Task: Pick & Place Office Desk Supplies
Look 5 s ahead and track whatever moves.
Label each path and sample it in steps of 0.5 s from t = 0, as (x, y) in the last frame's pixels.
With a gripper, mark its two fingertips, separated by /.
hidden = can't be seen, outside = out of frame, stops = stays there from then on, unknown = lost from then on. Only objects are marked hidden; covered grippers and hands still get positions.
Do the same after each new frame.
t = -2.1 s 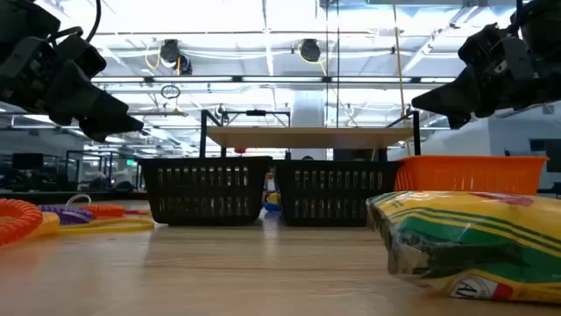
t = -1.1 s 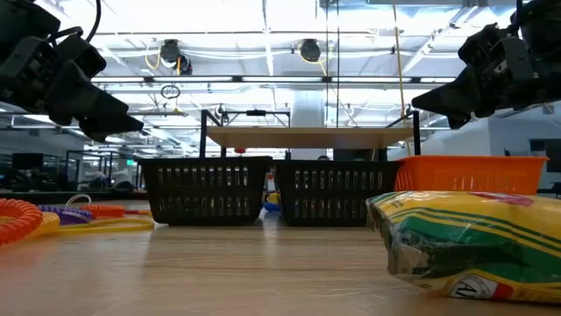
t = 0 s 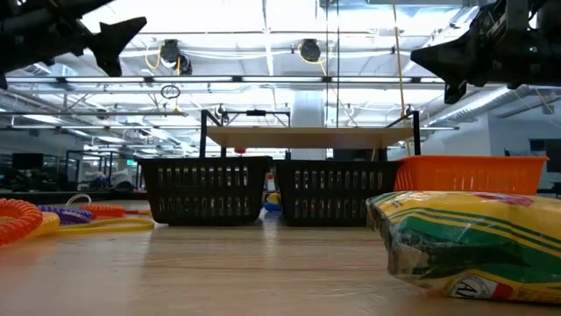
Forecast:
orange coil keychain: (99, 211) (99, 211) (99, 211) (99, 211) (99, 211) (99, 211) (99, 211) (99, 211) (99, 211) (99, 210) (107, 201)
robot's left gripper: (145, 16)/outside (166, 44)/(156, 21) (153, 98)/(151, 72) (133, 119)/(138, 92) (104, 158)/(115, 136) (79, 191)/(88, 176) (91, 188)/(96, 178) (76, 194)/(78, 187) (74, 196)/(77, 188) (75, 204)/(77, 200) (63, 209)/(63, 208)
robot's right gripper: (413, 65)/(413, 65) (413, 58)/(413, 58) (412, 69)/(412, 69) (412, 63)/(412, 63) (413, 68)/(413, 68) (412, 71)/(412, 71) (412, 74)/(412, 74) stops

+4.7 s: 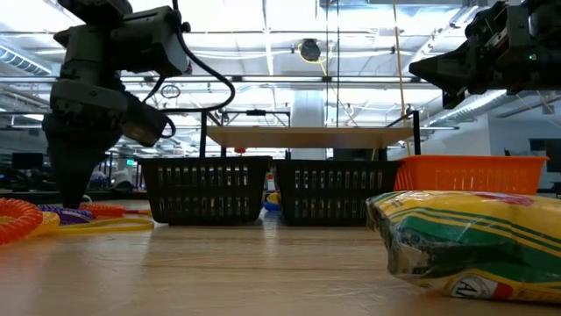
orange coil keychain: (99, 210) (113, 195) (126, 181) (169, 140) (220, 92) (251, 79) (239, 107) (225, 152) (231, 208) stops
robot's left gripper: (66, 210)/(67, 207) (63, 208)/(63, 208) (86, 174)/(86, 174) (132, 86)/(132, 86) (198, 34)/(198, 34) (243, 61)/(243, 61) (205, 95)/(205, 95) (195, 94)/(195, 88) (166, 91)/(166, 78) (77, 94)/(75, 88) (72, 78)/(73, 80)

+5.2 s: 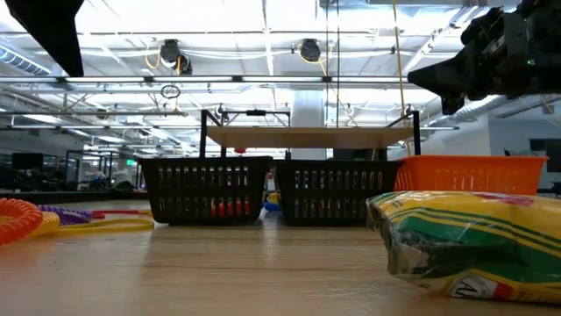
robot's left gripper: (71, 75)/(73, 77) (96, 66)/(99, 67) (104, 64)/(108, 65) (104, 64)/(107, 65) (104, 65)/(107, 66) (103, 66)/(106, 66) (101, 66)/(104, 66) (102, 66)/(104, 66) (98, 68)/(101, 68) stops
robot's right gripper: (411, 85)/(411, 85) (407, 76)/(407, 76) (449, 119)/(449, 119) (493, 194)/(493, 194) (495, 204)/(486, 202) (494, 204)/(482, 202) (492, 208)/(481, 206) (505, 224)/(495, 221) (504, 224)/(504, 224) (504, 212)/(504, 212) (459, 147)/(459, 147)

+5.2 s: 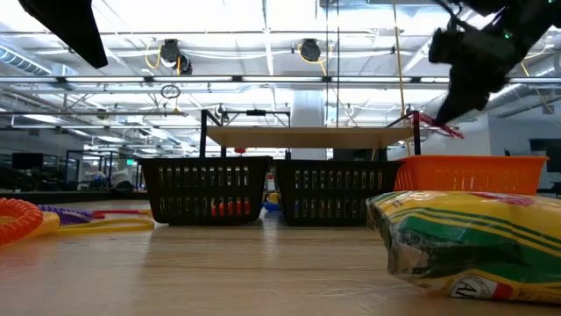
red looped cord: (435, 125) (421, 73) (431, 18) (431, 67) (431, 110) (432, 130) hidden hidden hidden hidden hidden
robot's left gripper: (98, 68)/(100, 68) (99, 67)/(102, 67) (113, 74)/(116, 75) (170, 80)/(171, 81) (189, 81)/(190, 82) (190, 81)/(191, 82) (190, 81)/(191, 82) (190, 81)/(191, 82) (232, 66)/(235, 65) (240, 75)/(245, 74) (240, 75)/(245, 74)
robot's right gripper: (433, 122)/(433, 122) (410, 68)/(410, 68) outside (426, 62)/(426, 62) (431, 109)/(431, 109) (429, 127)/(429, 127) (430, 122)/(425, 129) (414, 80)/(404, 92) (392, 33)/(387, 44) (376, 61)/(377, 65) (370, 101)/(371, 106)

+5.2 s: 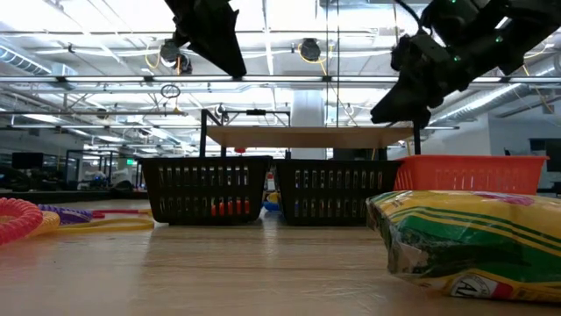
orange plastic basket: (469, 188) (469, 188) (469, 188) (469, 188) (469, 188) (469, 188) (444, 163) (445, 186) (447, 190) stops
robot's right gripper: (372, 113)/(372, 118) (349, 135)/(350, 139) (348, 147)/(349, 150) (332, 170)/(333, 173) (333, 172)/(333, 174) (330, 170)/(328, 169) (323, 190)/(322, 188) (320, 189)/(319, 186) (320, 185)/(319, 182) (353, 93)/(349, 95) (508, 83)/(482, 97)

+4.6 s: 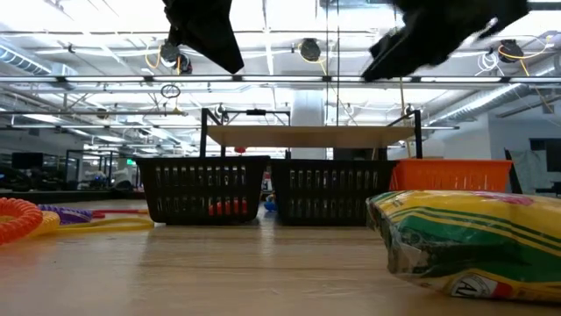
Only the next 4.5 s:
yellow and white packet: hidden hidden hidden hidden hidden hidden hidden (521, 202) (488, 101) (440, 19)
robot's left gripper: (238, 71)/(242, 67) (245, 70)/(249, 67) (248, 64)/(252, 59) (244, 57)/(249, 51) (244, 56)/(249, 50) (243, 57)/(248, 51) (243, 57)/(248, 51) (243, 57)/(248, 51) (243, 57)/(248, 51) (248, 53)/(252, 48)
robot's right gripper: (374, 72)/(366, 76) (530, 108)/(500, 121) (558, 108)/(508, 130) outside/(482, 138) outside/(486, 194) outside/(490, 221) outside/(503, 221) (548, 219)/(526, 220) (522, 120)/(504, 125) outside

